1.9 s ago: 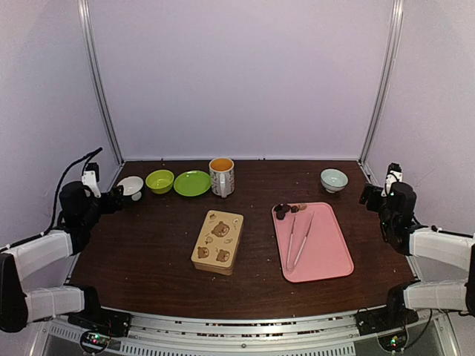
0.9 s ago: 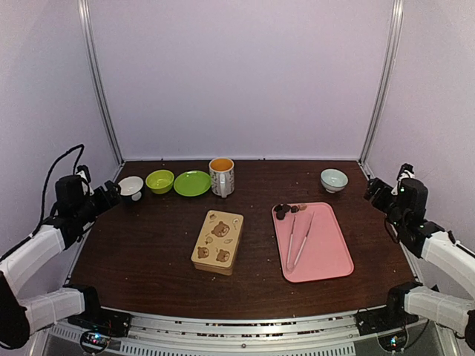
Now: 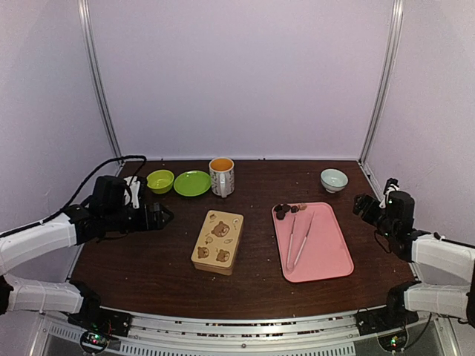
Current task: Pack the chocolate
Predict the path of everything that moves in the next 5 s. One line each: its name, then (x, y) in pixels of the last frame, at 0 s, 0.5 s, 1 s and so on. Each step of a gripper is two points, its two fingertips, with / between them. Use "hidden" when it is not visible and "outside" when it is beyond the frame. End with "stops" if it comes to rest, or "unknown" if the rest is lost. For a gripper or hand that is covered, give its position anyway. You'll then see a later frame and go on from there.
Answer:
bear-print tin lid: (217, 239) (217, 239) (217, 239) (217, 239) (217, 239) (217, 239) (219, 239) (215, 237) (215, 231) (212, 224) (209, 216)
robot's left gripper: (150, 219)/(173, 216) (185, 226)/(212, 230) (201, 234)/(230, 242) (181, 221)/(208, 222) (185, 234)/(206, 232) (197, 240)/(212, 237) (202, 243)/(214, 240) (199, 242)/(211, 239) (200, 239)/(211, 236) (199, 236)/(210, 232) (188, 229)/(200, 223)
robot's right gripper: (356, 197)/(377, 209) (348, 199)/(368, 210) (342, 199)/(361, 210) (303, 200)/(321, 208) (259, 220)/(276, 228) (236, 238)/(247, 244) (230, 239)/(239, 244) (229, 238)/(236, 242) (227, 232)/(231, 236) (225, 233)/(227, 235) (222, 223)/(223, 224)

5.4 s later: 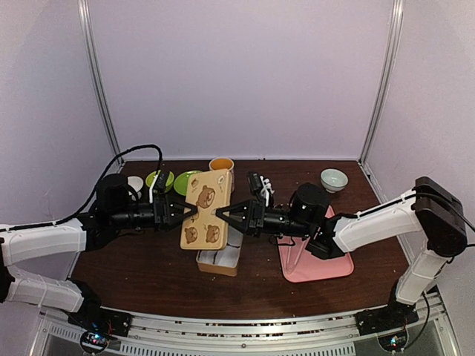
bear-print tin lid: (206, 209) (199, 209) (184, 246) (185, 301) (186, 302) (186, 302) (187, 301) (189, 296) (192, 273) (200, 214) (198, 169)
robot's left gripper: (192, 215)/(196, 209) (187, 205)/(188, 204) (172, 207)/(174, 206) (161, 231)/(172, 228) (161, 256)/(174, 259) (159, 271)/(171, 275) (166, 274)/(173, 277) (165, 271)/(166, 271) (166, 250)/(167, 250) (170, 196)/(171, 196) (156, 147)/(157, 147)
robot's right gripper: (217, 212)/(217, 213) (216, 211)/(219, 217) (232, 209)/(242, 215) (237, 214)/(248, 218) (231, 233)/(244, 231) (232, 234)/(245, 233) (232, 234)/(245, 233) (234, 234)/(247, 232) (244, 212)/(256, 206) (260, 187)/(277, 182) (263, 186)/(278, 175)

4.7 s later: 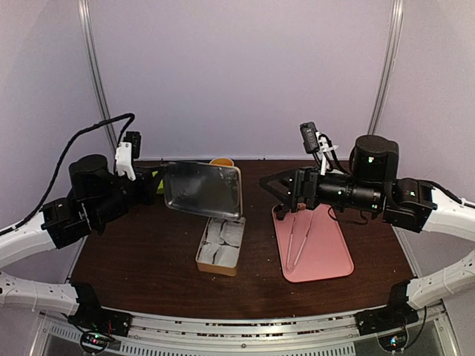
bear-print tin lid: (203, 190) (199, 168) (203, 165) (206, 163) (214, 156) (224, 153) (222, 153) (214, 163) (207, 181) (202, 196) (188, 215)
robot's left gripper: (163, 169)/(163, 169) (158, 143)/(159, 143) (162, 143)/(162, 143) (163, 144)/(163, 144) (157, 151)/(174, 150) (160, 182)/(163, 153) (197, 192)/(198, 154) (195, 185)/(190, 144) (195, 185)/(192, 160) (193, 192)/(192, 183) (182, 193)/(181, 189)
robot's right gripper: (261, 181)/(277, 177) (261, 183)/(273, 167) (239, 194)/(250, 176) (235, 179)/(239, 175) (249, 166)/(252, 164) (261, 163)/(264, 159) (258, 163)/(261, 159) (249, 173)/(252, 169) (240, 183)/(242, 179) (239, 191)/(240, 184) (239, 212)/(246, 182)

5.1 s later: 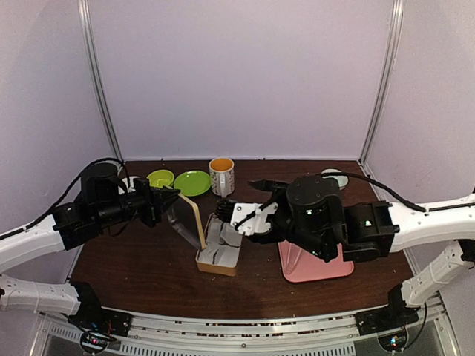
bear-print tin lid: (185, 219) (174, 213) (182, 217) (190, 218) (197, 225) (202, 237) (204, 244) (203, 249) (201, 250) (199, 246) (187, 237)
robot's left gripper: (179, 194)/(178, 190) (164, 191)/(164, 191) (180, 195)/(180, 195) (187, 200)/(187, 199) (191, 214)/(191, 213) (189, 224)/(189, 224) (187, 239)/(187, 232) (180, 245)/(187, 237) (186, 254)/(192, 249) (187, 242)/(189, 239) (173, 233)/(175, 231)
robot's right gripper: (241, 214)/(249, 183) (251, 233)/(264, 200) (247, 226)/(262, 204) (247, 222)/(261, 203) (247, 225)/(261, 206) (247, 225)/(261, 206) (248, 225)/(262, 206) (249, 223)/(263, 204) (250, 223)/(264, 204) (251, 223)/(265, 204) (254, 226)/(268, 206)

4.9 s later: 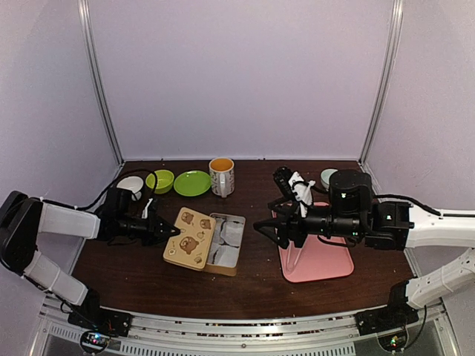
bear-print tin lid: (189, 238) (179, 235) (177, 241) (193, 234) (183, 239) stops
tan tin box with paper cups: (220, 244) (218, 238) (205, 233) (224, 235) (226, 236) (226, 236) (228, 236) (231, 237) (241, 237) (245, 237) (245, 237)
robot's left gripper: (177, 234)/(179, 232) (166, 232)/(168, 229) (164, 239)/(166, 236) (168, 224)/(170, 221) (167, 229)/(171, 224) (179, 232)/(190, 229) (191, 235)/(203, 233) (203, 234)/(213, 231) (220, 238)/(231, 237) (221, 229)/(232, 230) (168, 200)/(181, 201)
robot's right gripper: (254, 226)/(268, 206) (244, 234)/(260, 223) (233, 236)/(252, 229) (214, 226)/(238, 218) (228, 226)/(250, 218) (235, 228)/(253, 222) (241, 236)/(255, 231) (247, 249)/(259, 245) (261, 241)/(281, 236) (288, 226)/(318, 223) (291, 234)/(321, 233)

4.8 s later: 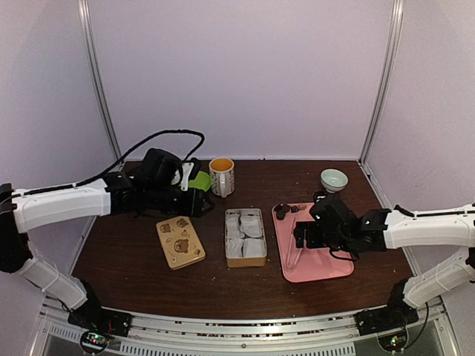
metal tongs: (297, 242) (297, 242) (297, 242) (298, 242) (302, 239) (311, 232) (317, 234) (316, 239) (314, 243) (312, 246) (305, 238)
robot's left gripper: (202, 206)/(214, 207) (136, 194)/(163, 200) (104, 198)/(134, 199) (96, 201)/(126, 199) (85, 191)/(113, 188) (88, 193)/(115, 192) (98, 193)/(125, 196) stops
robot's right gripper: (295, 232)/(325, 230) (289, 234)/(317, 235) (284, 231)/(311, 232) (289, 239)/(306, 240) (297, 236)/(307, 237) (304, 228)/(315, 228) (314, 237)/(324, 236) (309, 239)/(319, 236) (305, 245)/(316, 242) (306, 249)/(318, 246) (297, 235)/(310, 235)

